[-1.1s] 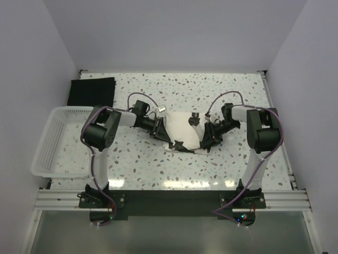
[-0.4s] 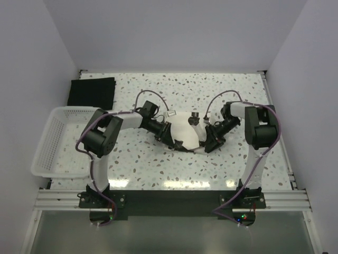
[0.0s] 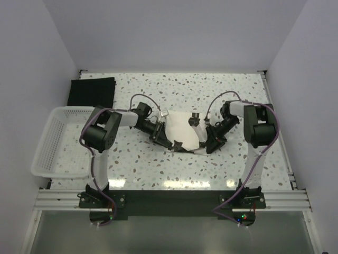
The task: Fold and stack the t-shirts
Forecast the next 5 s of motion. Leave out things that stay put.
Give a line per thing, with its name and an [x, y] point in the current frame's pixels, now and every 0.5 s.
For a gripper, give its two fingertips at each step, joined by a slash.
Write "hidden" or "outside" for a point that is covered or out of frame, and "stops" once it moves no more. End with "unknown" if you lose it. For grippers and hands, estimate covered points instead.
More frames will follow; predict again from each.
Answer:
white t-shirt with black print: [187, 132] [187, 132] [187, 132] [187, 132] [187, 132] [186, 132] [186, 132] [185, 131] [171, 115] [146, 99] [129, 87]
robot's left gripper: [168, 146]/[170, 145] [147, 120]/[152, 121] [141, 119]/[148, 119] [141, 121]/[149, 120] [143, 128]/[152, 125] [159, 130]/[166, 124] [171, 133]/[176, 128] [176, 128]/[177, 127] [169, 106]/[170, 106] [135, 90]/[136, 90] [123, 80]/[124, 80]
robot's right gripper: [207, 152]/[210, 152] [197, 133]/[201, 130] [168, 145]/[170, 138] [163, 151]/[165, 145] [165, 145]/[165, 145] [167, 138]/[167, 138] [166, 139]/[166, 139] [164, 139]/[164, 139] [169, 132]/[177, 117] [181, 129]/[191, 115] [183, 129]/[193, 114]

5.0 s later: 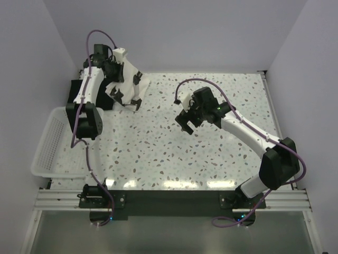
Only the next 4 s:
white t-shirt with black print: [128, 86] [117, 80] [116, 80] [111, 80] [105, 80] [101, 82] [98, 85] [96, 89] [96, 91]
robot's left gripper: [122, 80]/[123, 80] [115, 75]/[116, 75] [114, 75]/[114, 75] [108, 72]/[109, 73] [102, 74]/[103, 74] [97, 77]/[98, 77] [91, 78]/[92, 78] [80, 79]/[89, 83] [79, 63]/[96, 71]
robot's right gripper: [183, 129]/[193, 114] [184, 131]/[194, 117] [186, 133]/[195, 119] [186, 134]/[195, 119] [186, 134]/[195, 120] [185, 134]/[194, 120] [184, 133]/[193, 119] [182, 130]/[191, 116] [190, 121]/[202, 110]

